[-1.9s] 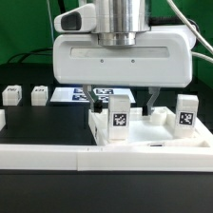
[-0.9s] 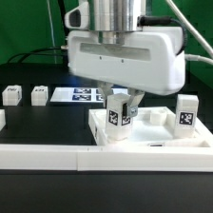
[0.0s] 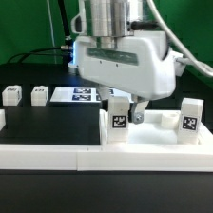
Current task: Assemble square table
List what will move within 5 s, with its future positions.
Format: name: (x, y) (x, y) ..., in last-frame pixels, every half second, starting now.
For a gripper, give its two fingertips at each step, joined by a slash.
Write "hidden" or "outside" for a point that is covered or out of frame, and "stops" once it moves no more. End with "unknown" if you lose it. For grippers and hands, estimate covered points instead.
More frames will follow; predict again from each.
gripper: (110, 111)/(132, 121) (103, 112)/(137, 119) (93, 115)/(134, 115) (104, 114)/(122, 116) (114, 112)/(122, 117) (119, 112)/(114, 118) (114, 111)/(129, 122) (102, 113)/(136, 119) (100, 114)/(138, 117) (108, 114)/(124, 117) (110, 112)/(115, 118)

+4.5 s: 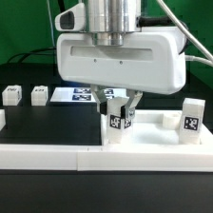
gripper: (108, 114)/(124, 117) (110, 112)/(115, 118) (114, 110)/(108, 117) (115, 110)/(105, 116) (120, 107)/(100, 120) (121, 107)/(99, 121) (121, 107)/(99, 121) (124, 102)/(109, 115) (125, 90)/(134, 100) (119, 89)/(150, 93) (108, 90)/(148, 92)

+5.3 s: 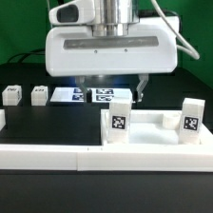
white square tabletop: (150, 134) (150, 134) (150, 134) (148, 134) (145, 133) (142, 131) (139, 129) (135, 126) (125, 123) (119, 120) (109, 118)
white table leg: (119, 121) (119, 121) (119, 121) (117, 121) (112, 121) (113, 120) (116, 118) (118, 117) (124, 115) (142, 112) (140, 108)
white table leg: (192, 121) (192, 121) (192, 121) (189, 120) (184, 119) (182, 115) (180, 112) (177, 108) (167, 102) (159, 96) (140, 89)
gripper: (94, 97)/(134, 96) (84, 115)/(123, 114) (80, 121)/(117, 120) (79, 130)/(114, 129) (91, 130)/(101, 129) (94, 130)/(97, 129) (94, 130)/(97, 129) (88, 130)/(91, 129) (82, 131)/(84, 130) (95, 135)/(96, 134) (94, 136)/(94, 134)

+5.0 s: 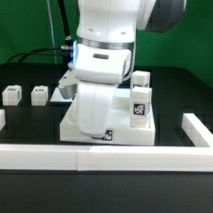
white square tabletop: (109, 118) (115, 118) (101, 122) (100, 119) (102, 115) (99, 121) (97, 128) (110, 127) (122, 127) (130, 128) (134, 129)
white table leg: (140, 108) (152, 105) hidden hidden hidden hidden hidden hidden hidden hidden hidden
white table leg: (140, 89) (136, 83) (103, 77) (94, 74) (92, 72) (83, 80) (69, 94) (81, 93) (93, 92) (100, 93) (105, 95)
gripper: (94, 136)/(94, 134) (107, 137)/(106, 135) (109, 141)/(107, 140) (106, 143)/(104, 142) (136, 136)/(133, 134) (148, 134)/(144, 133) (142, 139)/(139, 138) (165, 138)/(161, 138) (165, 139)/(162, 138) (177, 139)/(173, 139) (178, 140)/(174, 139)

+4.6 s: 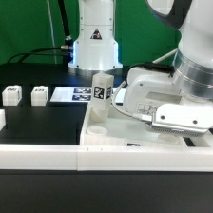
white square tabletop: (131, 128) (135, 129) (142, 124) (141, 127) (138, 133) stops
white table leg: (102, 94) (105, 95) (110, 88) (108, 91) (103, 100) stops
gripper: (177, 139)/(173, 139) (179, 140)/(176, 139) (186, 137)/(182, 136) (184, 137)/(175, 135) (185, 138)/(150, 131) (185, 138)/(149, 131) (190, 107)/(151, 96) (129, 60)/(89, 43) (72, 73)/(43, 50) (62, 73)/(52, 49) (45, 76)/(56, 54)

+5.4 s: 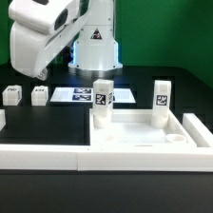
white table leg: (40, 95) (40, 95) (40, 95) (40, 95) (40, 95) (40, 95) (40, 95) (40, 95) (43, 95) (49, 95) (50, 95)
gripper: (44, 75)/(62, 56) (19, 74)/(49, 66) (20, 75)/(52, 73) (27, 78)/(57, 75) (33, 82)/(62, 78) (31, 82)/(59, 79) (30, 85)/(59, 82) (33, 90)/(60, 88) (33, 93)/(60, 91) (42, 93)/(54, 92) (42, 93)/(54, 92)

